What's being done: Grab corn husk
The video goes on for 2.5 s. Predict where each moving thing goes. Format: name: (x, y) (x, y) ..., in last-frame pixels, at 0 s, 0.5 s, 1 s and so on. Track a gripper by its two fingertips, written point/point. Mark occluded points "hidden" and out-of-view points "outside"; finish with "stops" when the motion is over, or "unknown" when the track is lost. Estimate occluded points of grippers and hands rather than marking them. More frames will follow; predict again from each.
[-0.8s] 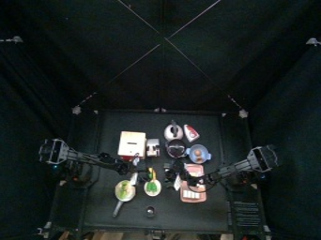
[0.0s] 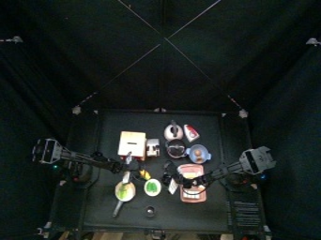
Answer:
left gripper: (140, 181)/(143, 171) (134, 183)/(139, 175) (126, 186)/(135, 184) (124, 186)/(134, 188) stops

